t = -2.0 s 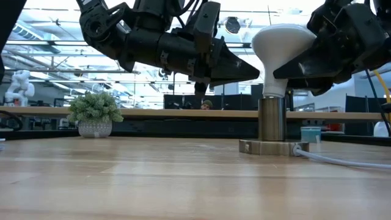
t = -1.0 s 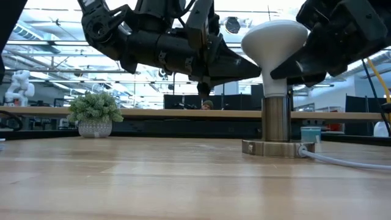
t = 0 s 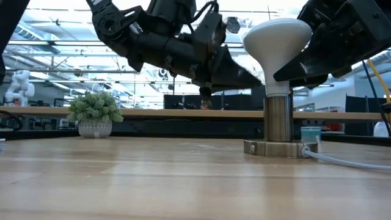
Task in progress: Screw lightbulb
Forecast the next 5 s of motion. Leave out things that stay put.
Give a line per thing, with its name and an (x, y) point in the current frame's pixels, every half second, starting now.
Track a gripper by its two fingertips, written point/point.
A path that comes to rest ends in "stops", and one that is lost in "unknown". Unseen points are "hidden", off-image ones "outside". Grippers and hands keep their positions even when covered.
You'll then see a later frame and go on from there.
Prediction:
robot's left gripper: (260, 84)/(260, 84) (260, 84)/(260, 84) (265, 71)/(265, 71) (256, 93)/(256, 93) (264, 73)/(264, 73) (266, 72)/(266, 72) (259, 87)/(259, 87) (248, 72)/(248, 72) (290, 62)/(290, 62) (275, 85)/(275, 85) (260, 89)/(260, 89)
robot's right gripper: (275, 77)/(271, 84) (275, 77)/(271, 85) (275, 77)/(271, 85) (275, 77)/(271, 85) (275, 77)/(271, 85) (275, 78)/(271, 85) (276, 77)/(272, 86) (277, 79)/(272, 87) (278, 81)/(273, 88) (278, 85)/(274, 92) (282, 84)/(276, 92)

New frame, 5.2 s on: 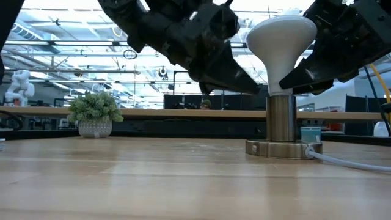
robot's left gripper: (257, 91)/(257, 91) (266, 74)/(266, 74) (261, 82)/(261, 82) (271, 65)/(271, 65) (260, 81)/(260, 81) (272, 62)/(272, 62) (258, 87)/(259, 87) (266, 75)/(266, 75) (262, 78)/(262, 78) (258, 87)/(258, 87) (256, 90)/(256, 90)

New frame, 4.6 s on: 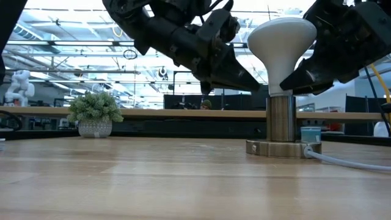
white lightbulb: (282, 55) (282, 56) (282, 56) (282, 56) (281, 56) (280, 56) (279, 56) (284, 53) (298, 43) (301, 40) (301, 40)
metal lamp base with socket: (282, 130) (283, 130) (283, 130) (283, 130) (283, 130) (282, 130) (281, 130) (285, 130) (300, 130) (303, 130) (303, 130)
robot's left gripper: (258, 88)/(258, 88) (256, 91)/(256, 91) (256, 92)/(256, 92) (268, 96)/(268, 96) (283, 83)/(283, 83) (284, 80)/(284, 80) (280, 87)/(280, 87) (274, 96)/(274, 96) (263, 105)/(263, 105) (251, 89)/(251, 89) (271, 62)/(271, 62)
robot's right gripper: (282, 85)/(276, 93) (289, 83)/(283, 91) (315, 84)/(307, 92) (305, 105)/(305, 105) (303, 80)/(303, 80) (279, 93)/(279, 93) (265, 98)/(265, 98) (274, 100)/(274, 100) (302, 109)/(302, 109) (340, 101)/(340, 101) (321, 72)/(321, 72)

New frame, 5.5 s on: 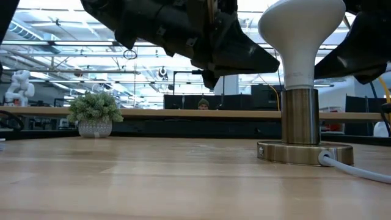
white lightbulb: (301, 40) (302, 41) (303, 41) (303, 41) (305, 40) (306, 40) (308, 40) (311, 39) (315, 39) (311, 35) (309, 33)
metal lamp base with socket: (303, 130) (304, 130) (304, 130) (305, 130) (307, 130) (308, 131) (310, 131) (313, 131) (316, 131) (314, 131) (312, 131)
robot's left gripper: (277, 66)/(277, 66) (299, 54)/(299, 54) (296, 70)/(296, 70) (285, 87)/(285, 87) (289, 82)/(289, 82) (282, 90)/(282, 90) (293, 72)/(293, 72) (282, 91)/(282, 91) (296, 67)/(296, 67) (278, 92)/(278, 92) (262, 117)/(262, 117)
robot's right gripper: (312, 74)/(312, 74) (307, 81)/(307, 81) (308, 80)/(308, 80) (323, 77)/(323, 77) (312, 80)/(312, 80) (333, 78)/(333, 78) (316, 78)/(316, 78) (350, 87)/(350, 87) (322, 85)/(322, 85) (350, 87)/(350, 87) (352, 99)/(352, 99)

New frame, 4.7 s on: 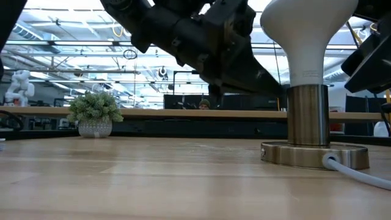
white lightbulb: (309, 33) (309, 33) (293, 46) (277, 60) (267, 68) stops
metal lamp base with socket: (312, 131) (312, 131) (295, 130) (278, 129) (268, 129) stops
robot's left gripper: (281, 93)/(281, 93) (265, 119)/(265, 119) (273, 147)/(273, 147) (260, 143)/(260, 143) (230, 84)/(230, 84) (228, 75)/(228, 75) (222, 84)/(222, 84) (226, 79)/(226, 79) (237, 98)/(237, 98) (262, 93)/(262, 93) (256, 112)/(256, 111)
robot's right gripper: (350, 87)/(350, 87) (358, 129)/(358, 129) (330, 164)/(330, 164) (294, 140)/(294, 140) (382, 74)/(382, 74) (344, 73)/(344, 73) (332, 41)/(332, 41) (318, 80)/(318, 80) (276, 78)/(276, 78) (270, 90)/(270, 90) (271, 97)/(271, 97)

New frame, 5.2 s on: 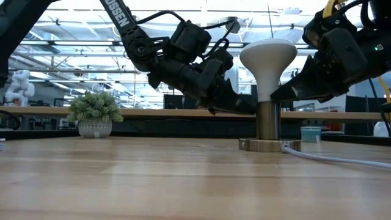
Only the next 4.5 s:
white lightbulb: (268, 68) (269, 68) (271, 67) (271, 66) (283, 60) (276, 57) (275, 56) (275, 56) (276, 51) (277, 46)
metal lamp base with socket: (269, 129) (271, 129) (272, 129) (273, 129) (283, 130) (277, 130) stops
robot's left gripper: (254, 113)/(254, 113) (261, 101)/(261, 101) (259, 99)/(259, 99) (264, 91)/(264, 91) (264, 92)/(264, 92) (263, 96)/(263, 96) (267, 89)/(267, 89) (269, 85)/(269, 85) (271, 83)/(271, 83) (265, 95)/(265, 95)
robot's right gripper: (272, 99)/(272, 99) (275, 94)/(275, 94) (296, 94)/(296, 94) (282, 88)/(282, 88) (282, 95)/(282, 95) (294, 87)/(294, 87) (297, 77)/(297, 77) (290, 74)/(290, 74) (279, 91)/(279, 91) (281, 102)/(281, 102)

